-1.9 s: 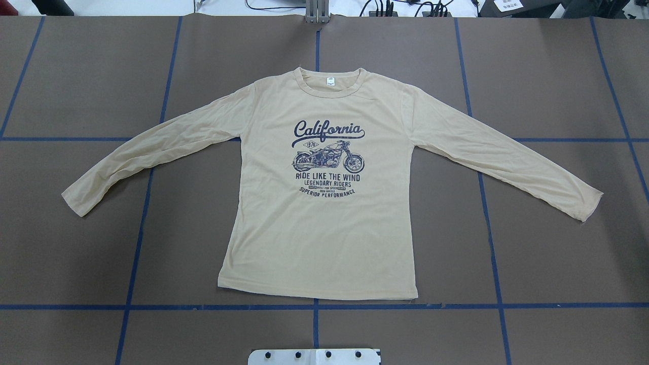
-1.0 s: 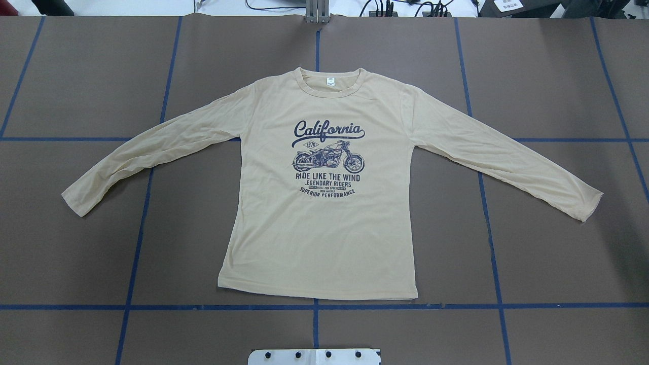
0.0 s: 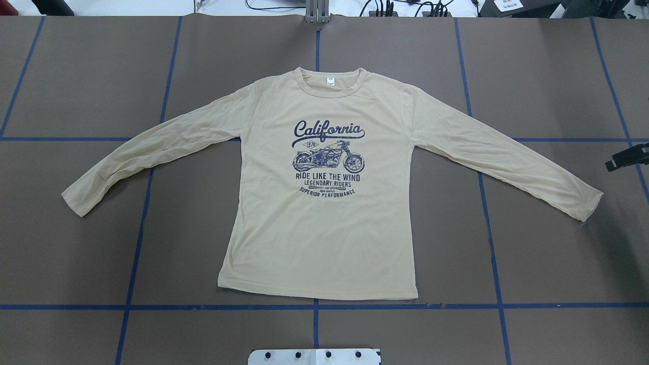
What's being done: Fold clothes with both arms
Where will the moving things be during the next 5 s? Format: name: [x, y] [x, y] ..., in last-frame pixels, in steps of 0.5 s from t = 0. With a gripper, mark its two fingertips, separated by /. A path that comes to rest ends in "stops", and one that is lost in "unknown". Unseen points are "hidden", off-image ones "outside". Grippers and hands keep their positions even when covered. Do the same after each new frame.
cream long-sleeved shirt: [327, 179] [327, 179] [327, 179] [327, 179] [327, 179] [327, 179] [326, 179] [326, 179] [325, 179] [321, 178] [313, 177]
robot's right gripper: [608, 168]/[641, 161] [578, 189]/[610, 181] [576, 205]/[608, 197] [579, 209]/[611, 200] [579, 209]/[610, 201] [582, 210]/[605, 204] [584, 207]/[591, 205] [589, 196]/[590, 196] [583, 178]/[584, 178] [535, 139]/[536, 139] [443, 73]/[444, 73]

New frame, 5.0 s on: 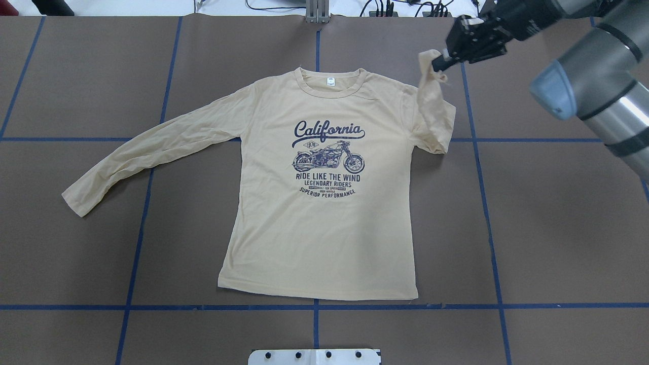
robot's left gripper: outside outside outside outside outside outside [5, 139]/[46, 138] [52, 186]/[89, 179] [54, 193]/[87, 187] stops
robot's right gripper: [431, 68]/[432, 69] [315, 73]/[316, 73] [290, 111]/[291, 111] [263, 114]/[271, 114] [245, 108]/[282, 108] [269, 105]/[311, 108] [339, 120]/[381, 118] [383, 127]/[425, 123] stops

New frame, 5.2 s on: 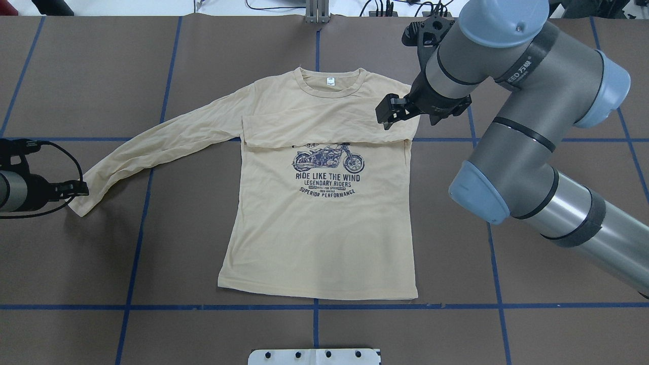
cream long-sleeved shirt: [303, 181] [303, 181] [303, 181] [303, 181] [303, 181] [303, 181] [304, 181] [306, 181] [309, 181] [315, 180] [320, 182]
robot's left gripper: [58, 196]/[86, 191] [59, 197]/[86, 193] [58, 199]/[86, 194] [59, 199]/[83, 195] [60, 200]/[84, 196] [66, 200]/[82, 197] [76, 197]/[77, 197] [86, 194]/[87, 194] [117, 166]/[118, 165] [162, 96]/[163, 96] [282, 62]/[283, 61]
robot's right gripper: [387, 125]/[429, 121] [389, 121]/[431, 117] [390, 121]/[433, 117] [391, 120]/[433, 117] [392, 119]/[435, 115] [393, 118]/[436, 114] [395, 116]/[438, 113] [403, 115]/[446, 113] [446, 130]/[489, 128] [504, 149]/[547, 146] [530, 151]/[574, 147]

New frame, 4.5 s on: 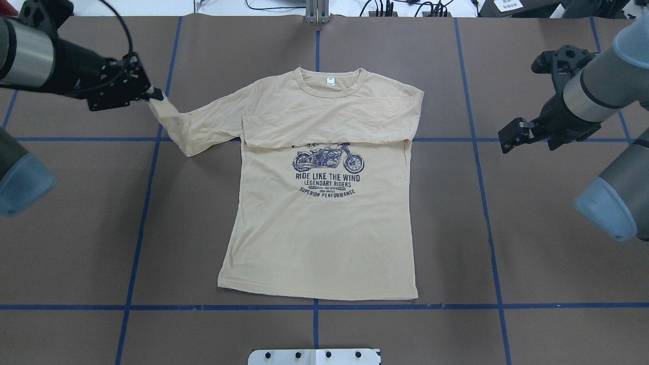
robot's left gripper: [162, 96]/[163, 96] [282, 62]/[283, 61] [347, 109]/[348, 108] [360, 128]/[361, 127] [373, 142]/[384, 139] [364, 145]/[401, 144] [329, 154]/[368, 154] [266, 164]/[307, 164] [228, 164]/[272, 168] stops
robot's right gripper: [504, 149]/[547, 146] [530, 151]/[574, 147] [532, 149]/[576, 147] [530, 147]/[574, 145] [525, 146]/[568, 144] [517, 142]/[560, 140] [490, 142]/[532, 143] [434, 195]/[475, 198] [397, 256]/[437, 257] [394, 277]/[432, 276] [396, 287]/[426, 286]

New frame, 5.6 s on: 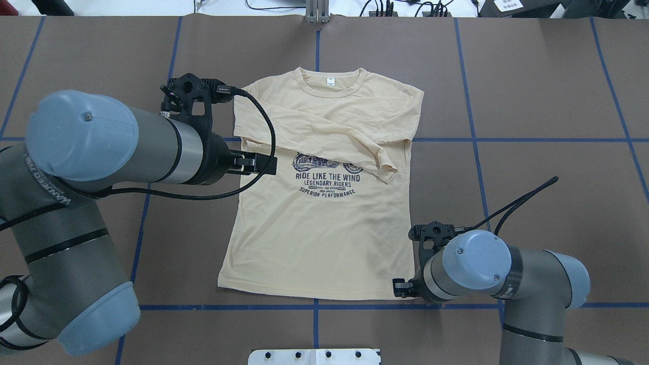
robot's left gripper: [226, 163]/[271, 167] [223, 164]/[268, 168] [221, 165]/[266, 169] [208, 193]/[251, 194] [218, 270]/[260, 267] [218, 285]/[257, 282] [221, 286]/[251, 283] [222, 283]/[248, 281] [223, 282]/[244, 281] [223, 283]/[239, 281] [229, 283]/[230, 283]
robot's right gripper: [403, 292]/[427, 292] [410, 294]/[419, 294] [413, 295]/[413, 295] [408, 291]/[409, 291] [407, 283]/[408, 283] [406, 276]/[407, 276] [408, 272]/[409, 272] [409, 270]/[409, 270] [411, 268]/[411, 268] stops

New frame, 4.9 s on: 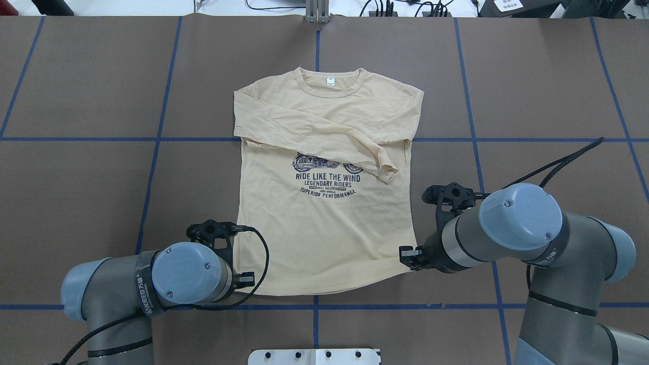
cream long-sleeved shirt: [324, 182] [324, 184] [324, 200] [324, 217] [325, 209] [326, 176] [326, 166] [326, 160] stops
robot's left gripper: [229, 284]/[230, 283] [228, 284]/[229, 284] [218, 296]/[219, 296] [202, 314]/[203, 314] [209, 305]/[209, 305] [206, 220]/[207, 220] [215, 147]/[215, 147] [226, 108]/[227, 108] [234, 104]/[235, 104] [233, 109]/[233, 109] [242, 106]/[243, 106]
robot's right gripper: [413, 265]/[413, 265] [418, 262]/[419, 262] [432, 283]/[433, 283] [440, 314]/[440, 314] [439, 270]/[440, 271] [436, 215]/[436, 215] [430, 163]/[431, 163] [423, 121]/[423, 121] [409, 108]/[409, 108] stops

